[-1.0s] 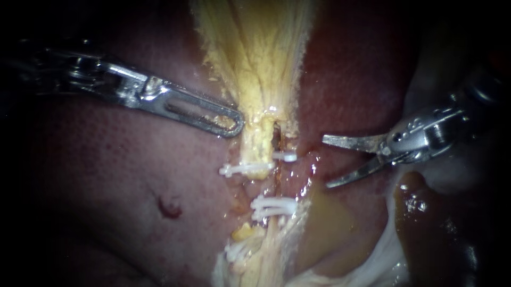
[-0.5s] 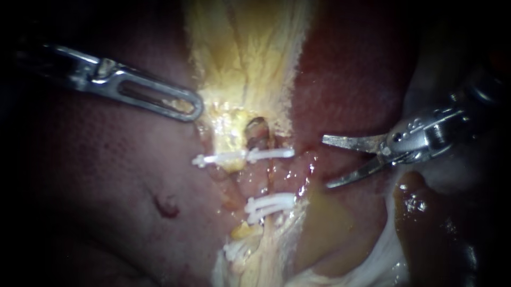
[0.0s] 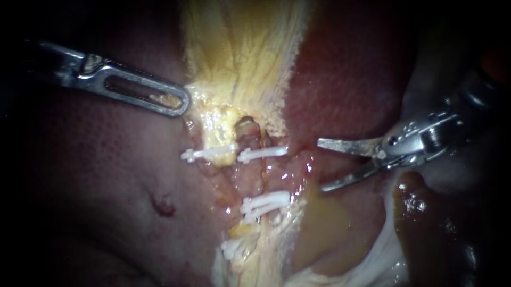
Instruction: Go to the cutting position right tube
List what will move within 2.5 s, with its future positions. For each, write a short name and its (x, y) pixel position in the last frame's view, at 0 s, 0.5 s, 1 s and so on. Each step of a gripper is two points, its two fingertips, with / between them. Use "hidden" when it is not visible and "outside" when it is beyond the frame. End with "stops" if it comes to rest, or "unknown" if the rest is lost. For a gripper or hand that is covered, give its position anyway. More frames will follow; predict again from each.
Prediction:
right gripper: (317, 143)/(321, 190) (282, 165)/(283, 208) (263, 164)/(263, 203) (248, 167)/(250, 204) (234, 171)/(239, 206) (223, 174)/(231, 207)

